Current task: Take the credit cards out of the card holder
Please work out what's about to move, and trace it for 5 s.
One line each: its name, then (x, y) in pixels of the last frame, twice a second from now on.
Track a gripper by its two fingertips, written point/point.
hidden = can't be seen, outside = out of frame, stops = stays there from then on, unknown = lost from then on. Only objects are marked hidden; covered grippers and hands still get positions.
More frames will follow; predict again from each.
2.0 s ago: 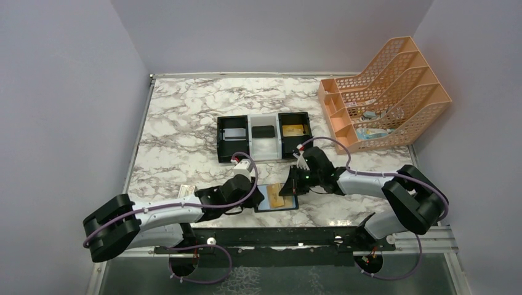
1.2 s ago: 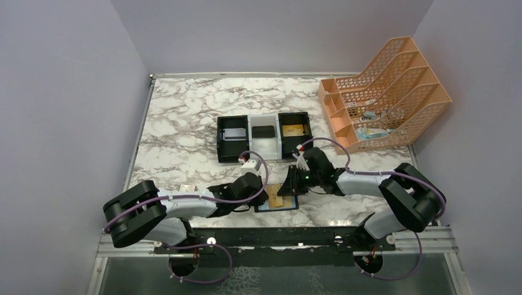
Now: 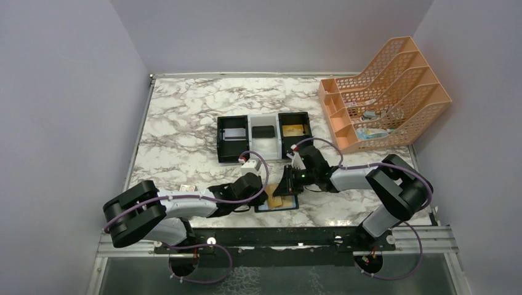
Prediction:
gold credit card: (274, 196) (276, 195) (278, 192) (291, 167) (305, 134) (304, 123) (294, 130) (290, 130) hidden hidden hidden
robot's left gripper: (266, 196)/(267, 196) (265, 196)/(266, 196) (265, 197)/(266, 197) (262, 195)/(267, 195) (260, 152)/(275, 153) (248, 157)/(265, 158) (246, 161)/(263, 162) (244, 158)/(262, 160) (240, 159)/(259, 161) stops
robot's right gripper: (274, 195)/(275, 195) (277, 194)/(278, 194) (278, 193)/(278, 193) (292, 168)/(292, 168) (302, 132)/(302, 132) (302, 122)/(302, 122) (300, 131)/(300, 131) (299, 130)/(299, 130) (294, 123)/(294, 123) (291, 128)/(292, 127) (292, 132)/(292, 128)

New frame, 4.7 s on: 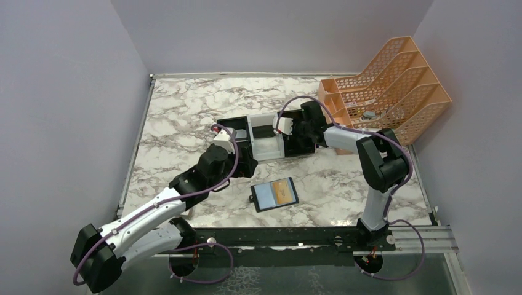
robot's left gripper: (238, 159)/(257, 162) (236, 161)/(255, 164) (242, 162)/(260, 165) (241, 164)/(258, 167) (239, 165)/(257, 168) (239, 165)/(257, 167) (239, 165)/(257, 167) (239, 165)/(257, 167) (238, 165)/(256, 167) (238, 166)/(256, 169) (245, 170)/(262, 173)
robot's right gripper: (291, 130)/(291, 127) (291, 131)/(292, 127) (290, 123)/(291, 122) (292, 132)/(293, 132) (294, 135)/(295, 135) (293, 132)/(295, 132) (290, 131)/(292, 131) (289, 131)/(292, 130) (289, 131)/(292, 130) (291, 144)/(293, 144) (292, 144)/(294, 144)

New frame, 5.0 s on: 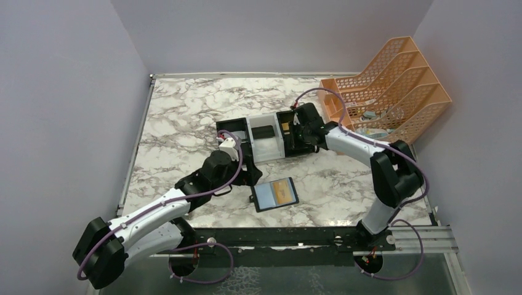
robot's left gripper: (245, 170)/(262, 173) (265, 186)/(280, 190) (273, 185)/(285, 187) (275, 190)/(286, 191) (277, 191)/(285, 192) (274, 192)/(282, 193) (273, 194)/(278, 193) (273, 194)/(276, 193) stops
robot's right gripper: (291, 144)/(294, 144) (291, 168)/(297, 166) (287, 185)/(289, 184) stops

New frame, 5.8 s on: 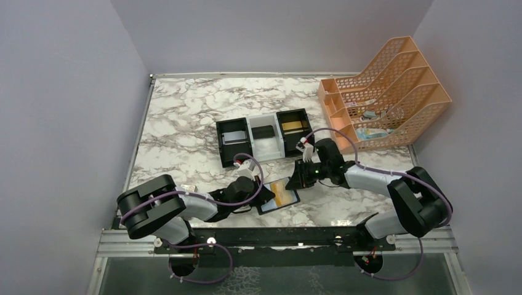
gold credit card: (280, 194) (278, 194) (277, 195) (276, 195) (274, 195) (271, 194) (268, 192) (268, 187) (267, 181) (264, 176) (271, 181)
robot's left gripper: (275, 195)/(275, 195) (274, 195)/(274, 195) (271, 196)/(272, 196) (269, 195)/(272, 194) (273, 195)/(274, 195) (269, 194)/(269, 194) (265, 190)/(265, 190) (267, 186)/(267, 186) (267, 184)/(267, 184) (263, 176)/(263, 176) (270, 181)/(270, 181)
robot's right gripper: (286, 188)/(287, 188) (284, 191)/(286, 190) (284, 191)/(286, 190) (282, 192)/(283, 192) (282, 192)/(283, 192) (283, 190)/(285, 189) (291, 174)/(298, 172) (296, 172)/(305, 169) (293, 178)/(301, 175) (288, 171)/(295, 169) (292, 178)/(295, 173)

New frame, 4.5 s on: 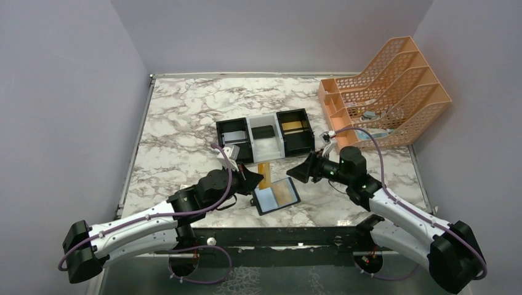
gold credit card: (264, 176) (271, 181) (278, 187) (281, 188) (281, 185) (279, 172) (284, 148) (295, 135) stops
robot's left gripper: (263, 176)/(263, 176) (269, 180)/(269, 180) (275, 188)/(275, 188) (277, 189)/(277, 189) (278, 184)/(278, 184) (267, 172)/(277, 175) (243, 170)/(264, 170) (234, 175)/(257, 173) (231, 174)/(253, 172) stops
robot's right gripper: (288, 171)/(295, 169) (292, 177)/(296, 172) (291, 188)/(291, 184) (285, 186)/(285, 185) (284, 186)/(284, 186) (280, 177)/(280, 177) (286, 144)/(286, 144) (296, 135)/(296, 135) (291, 140)/(291, 140) (289, 144)/(289, 144) (296, 128)/(296, 128)

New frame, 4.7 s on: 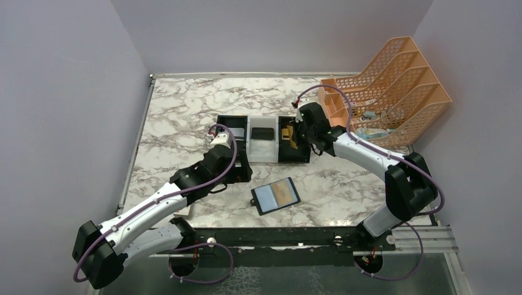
robot's left gripper: (229, 172)/(251, 171) (231, 172)/(252, 171) (230, 171)/(251, 171) (232, 168)/(253, 167) (231, 169)/(252, 167) (230, 168)/(251, 167) (228, 169)/(249, 168) (232, 170)/(252, 169) (239, 167)/(257, 163) (250, 162)/(264, 158) (252, 171)/(266, 168)
robot's right gripper: (294, 137)/(294, 137) (296, 125)/(296, 125) (296, 129)/(296, 129) (294, 131)/(294, 131) (294, 132)/(294, 132) (294, 137)/(295, 133) (296, 135)/(297, 132) (293, 121)/(297, 116) (298, 128)/(304, 126) (292, 159)/(297, 158) (288, 175)/(293, 174)

